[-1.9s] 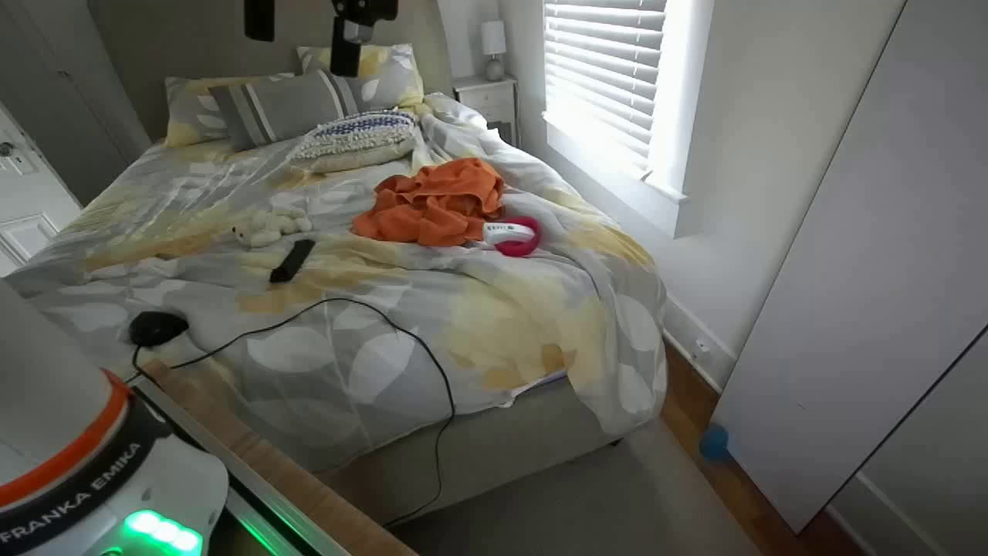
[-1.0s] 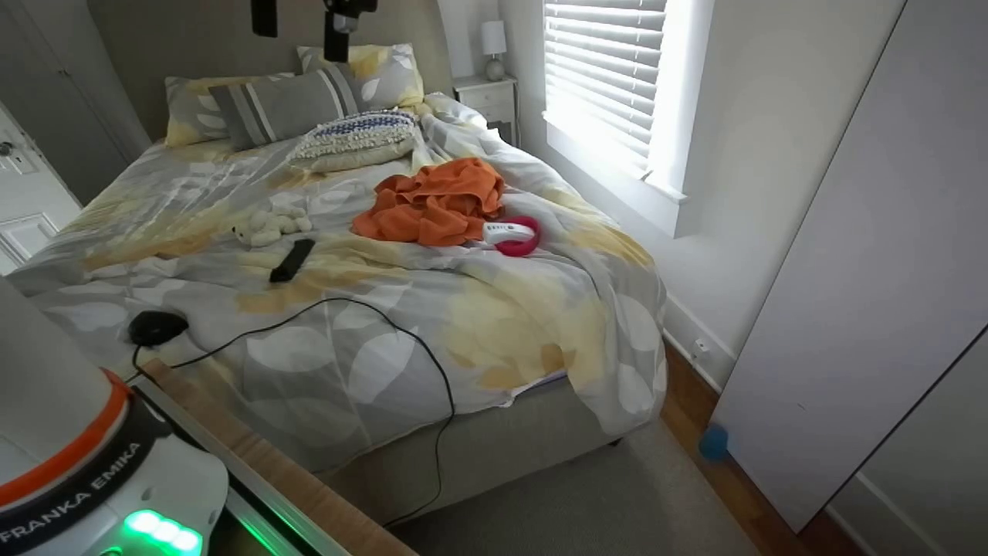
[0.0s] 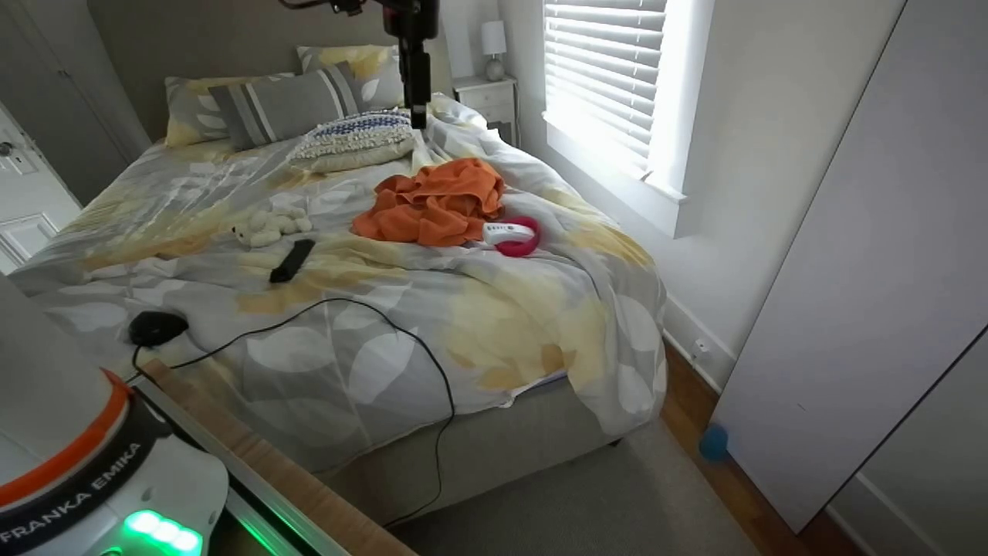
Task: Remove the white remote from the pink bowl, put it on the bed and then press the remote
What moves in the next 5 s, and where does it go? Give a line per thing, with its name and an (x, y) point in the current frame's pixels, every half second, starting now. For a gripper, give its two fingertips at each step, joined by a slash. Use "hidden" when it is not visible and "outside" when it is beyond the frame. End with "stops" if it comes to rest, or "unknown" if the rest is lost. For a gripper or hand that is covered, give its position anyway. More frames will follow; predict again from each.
white remote: (508, 233) (508, 233) (508, 233) (508, 233) (508, 233) (508, 233) (508, 233) (508, 233) (508, 232) (500, 225) (492, 217)
gripper: (420, 128)/(412, 111) (454, 170)/(458, 152) (473, 192)/(471, 177) (474, 190)/(473, 175) (480, 198)/(479, 182) (494, 218)/(492, 203) (507, 230)/(505, 214) (511, 237)/(508, 221) (515, 244)/(513, 232) (513, 239)/(512, 231) (496, 225)/(499, 218)

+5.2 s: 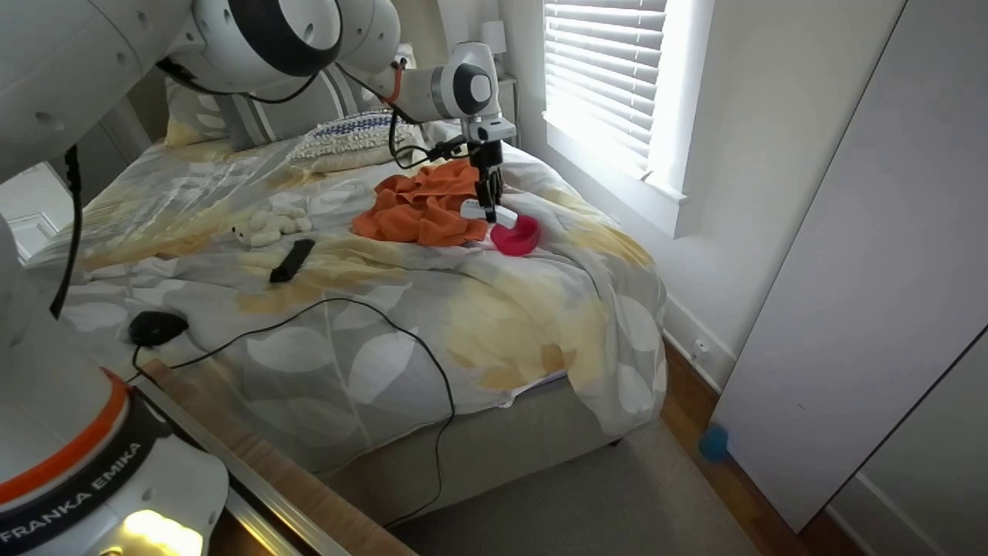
white remote: (489, 213) (476, 218) (459, 227) (450, 244) (442, 261) (440, 279) (442, 293) stops
gripper: (494, 221)/(499, 215) (482, 226)/(487, 219) (464, 236)/(470, 226) (435, 250)/(447, 241) (433, 266)/(448, 257) (437, 288)/(452, 280) (434, 280)/(457, 266) (429, 259)/(455, 246) (429, 260)/(456, 246) (432, 266)/(454, 251) (444, 279)/(453, 272)

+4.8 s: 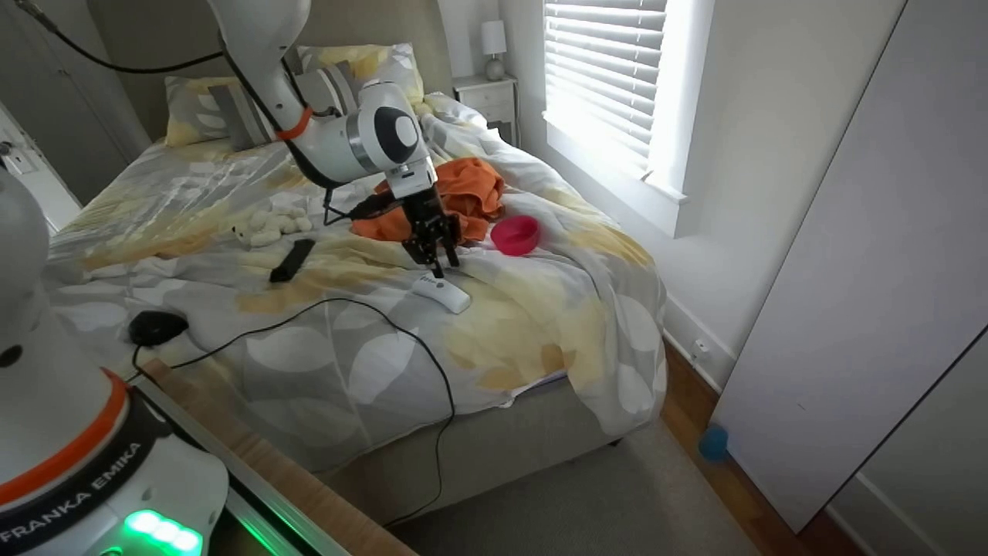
gripper: (440, 277)/(455, 265) (442, 278)/(442, 277) (437, 279)/(438, 279) (441, 282)/(441, 282) (446, 285)/(446, 285) (444, 289)/(444, 289) (446, 290)/(446, 290) (436, 279)/(436, 279) (426, 260)/(430, 257) (416, 242)/(426, 229) (402, 204)/(401, 195)

